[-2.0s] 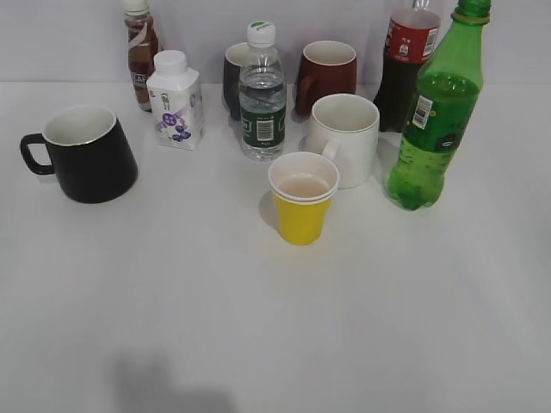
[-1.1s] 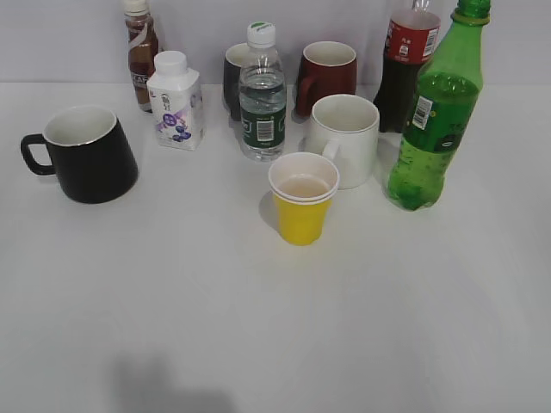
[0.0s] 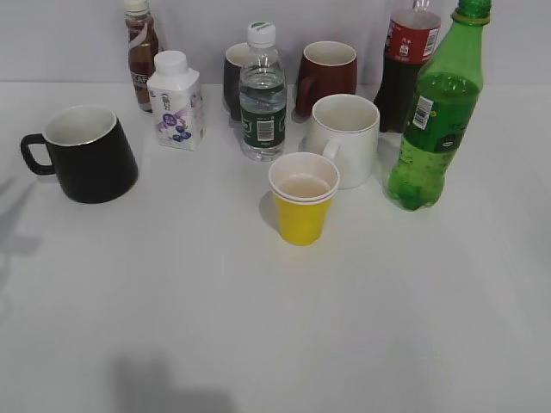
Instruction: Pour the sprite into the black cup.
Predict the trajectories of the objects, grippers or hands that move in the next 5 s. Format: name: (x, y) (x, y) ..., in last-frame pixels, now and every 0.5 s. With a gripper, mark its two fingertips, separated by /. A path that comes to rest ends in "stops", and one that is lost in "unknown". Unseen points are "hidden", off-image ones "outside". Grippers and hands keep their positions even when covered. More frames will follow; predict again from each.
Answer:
black mug: (85, 154) (85, 154) (85, 154) (86, 153) (89, 152) (92, 150) (82, 119) (68, 82) (67, 79) (73, 85) (120, 115)
green Sprite bottle: (438, 109) (438, 109) (438, 109) (438, 109) (438, 109) (438, 109) (438, 109) (438, 109) (439, 109) (439, 109) (444, 92)
robot's left gripper: outside outside/(16, 139) (2, 159)/(36, 159) (17, 163)/(46, 163) (38, 144)/(56, 144) (58, 140)/(63, 140) (32, 82)/(37, 83) (20, 47)/(25, 48) (22, 55)/(27, 56) (22, 35)/(27, 37) (72, 67)/(77, 70)
robot's right gripper: outside outside outside outside outside outside outside outside (467, 146)/(520, 129) (423, 130)/(472, 116) (401, 127)/(428, 115)

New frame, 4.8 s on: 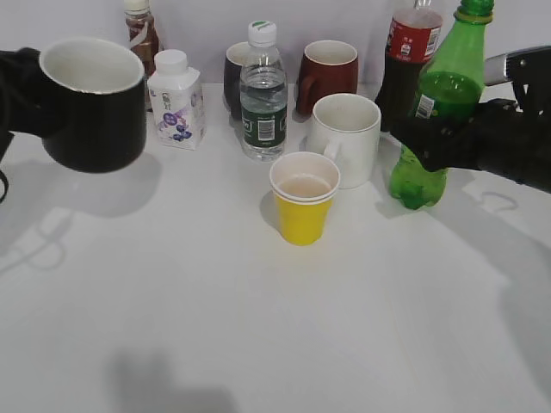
black mug: (88, 104) (168, 131) (208, 153) (226, 170) (224, 178) (224, 181) (225, 185) (225, 190) (225, 195) (226, 193) (227, 187)
green Sprite bottle: (440, 109) (451, 66) (418, 51) (379, 56) (361, 72) (365, 73) (368, 73) (370, 73) (371, 73) (368, 70) (362, 66)
robot's left gripper: (44, 59)/(49, 61) (128, 73)/(132, 75) (197, 101)/(201, 104) (197, 107)/(201, 110) (193, 119)/(197, 122) (192, 121)/(197, 123) (197, 132)/(201, 135) (198, 137)/(202, 139) (198, 138)/(202, 141) (197, 142)/(201, 145) (197, 143)/(201, 146)
robot's right gripper: (399, 127)/(440, 114) (414, 91)/(445, 70) (375, 70)/(403, 27) (354, 87)/(366, 36) (357, 92)/(359, 41) (368, 86)/(366, 35) (369, 84)/(365, 33) (373, 80)/(367, 30) (379, 75)/(370, 25) stops

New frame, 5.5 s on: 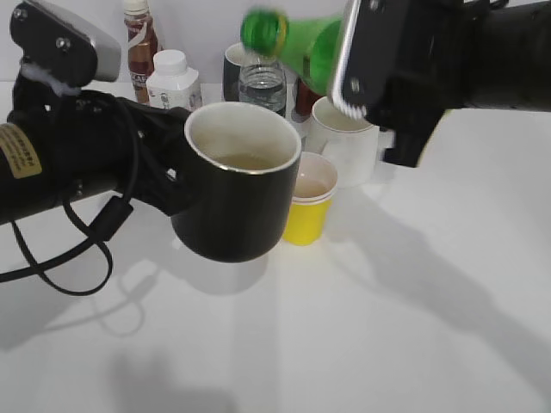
black mug: (228, 180) (119, 80) (95, 126) (103, 153) stops
green Sprite bottle: (356, 61) (425, 66) (448, 99) (447, 91) (447, 90) (453, 82) (475, 90) (464, 112) stops
robot's left gripper: (199, 123)/(203, 125) (79, 48)/(83, 49) (48, 103)/(52, 103) (63, 133)/(66, 133) (59, 141)/(70, 142) (36, 158)/(56, 159) outside/(22, 153) outside/(10, 137) outside outside outside
robot's right gripper: (346, 92)/(356, 41) (377, 60)/(415, 46) (406, 107)/(442, 100) (404, 98)/(440, 90) (404, 96)/(440, 88) (408, 90)/(445, 82) (443, 101)/(481, 97) (428, 117)/(483, 111) outside outside outside

